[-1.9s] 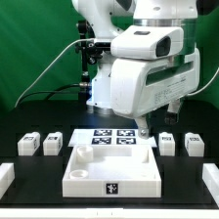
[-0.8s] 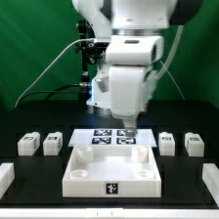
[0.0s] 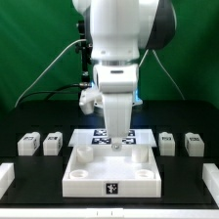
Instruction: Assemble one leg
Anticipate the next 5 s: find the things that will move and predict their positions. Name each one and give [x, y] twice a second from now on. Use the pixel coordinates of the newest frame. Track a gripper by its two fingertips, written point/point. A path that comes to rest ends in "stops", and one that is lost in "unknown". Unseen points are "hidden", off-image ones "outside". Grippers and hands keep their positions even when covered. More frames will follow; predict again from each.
white square tabletop: [112, 171] [112, 171] [112, 171] [117, 174] [135, 179] [154, 184] [165, 188] stops
gripper: [117, 146]/[115, 133] [114, 162]/[113, 149] [113, 156]/[113, 155] [113, 156]/[113, 155] [118, 157]/[118, 156] [158, 170]/[157, 168] [160, 172]/[160, 170] [161, 179]/[158, 165] [161, 181]/[157, 163] [160, 181]/[158, 163] [184, 145]/[208, 135]

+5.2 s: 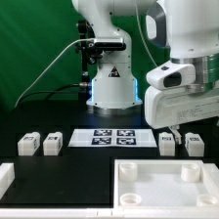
white table leg with tags: [194, 144] [194, 144] [194, 144] [194, 144] [197, 144] [200, 144] [200, 143] [200, 135] [196, 121] [198, 112] [205, 114]
gripper: [186, 144]/[215, 136] [185, 146]/[217, 145] [185, 146]/[217, 144] [186, 144]/[217, 143] [186, 146]/[216, 145] [194, 146]/[208, 145] [194, 146]/[208, 145] [191, 131]/[206, 129] [190, 123]/[206, 121] [193, 100]/[213, 97] [196, 114]/[215, 111]

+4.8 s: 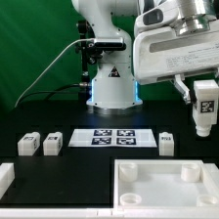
white table leg with tags: [206, 107] [204, 126] [204, 142] [207, 153] [208, 166] [211, 171] [211, 176] stops
gripper: [196, 101]/[215, 98] [189, 129]/[209, 127] [191, 133]/[211, 131] [195, 144]/[216, 142] [197, 159]/[217, 157] [201, 165]/outside [200, 171]/outside [199, 171]/outside [188, 173]/outside [187, 174]/outside [188, 174]/outside

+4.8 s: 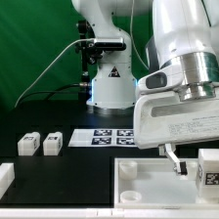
gripper: [187, 174]/outside [188, 174]/outside [187, 173]/outside [181, 166]/outside [192, 170]/outside [196, 169]/[217, 167] [191, 165]/[207, 171] [189, 163]/[206, 174] [191, 162]/outside [186, 169]/outside [198, 167]/outside

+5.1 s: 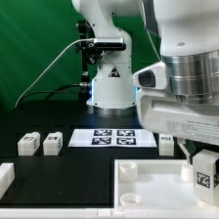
gripper: [199, 166]/outside [215, 163]/outside [201, 163]/outside [184, 167]/outside [197, 169]/[217, 171] [202, 167]/[214, 175] [203, 167]/[210, 178] [194, 167]/outside [186, 174]/outside [199, 172]/outside [205, 170]/[215, 179]

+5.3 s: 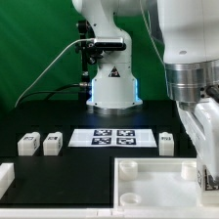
gripper: [207, 170]/[213, 180] [199, 168]/outside [195, 168]/outside [186, 174]/outside [199, 171]/outside [206, 169]/[213, 178] [205, 166]/[217, 182] [198, 168]/outside [188, 171]/outside [200, 170]/outside [207, 169]/[217, 177]

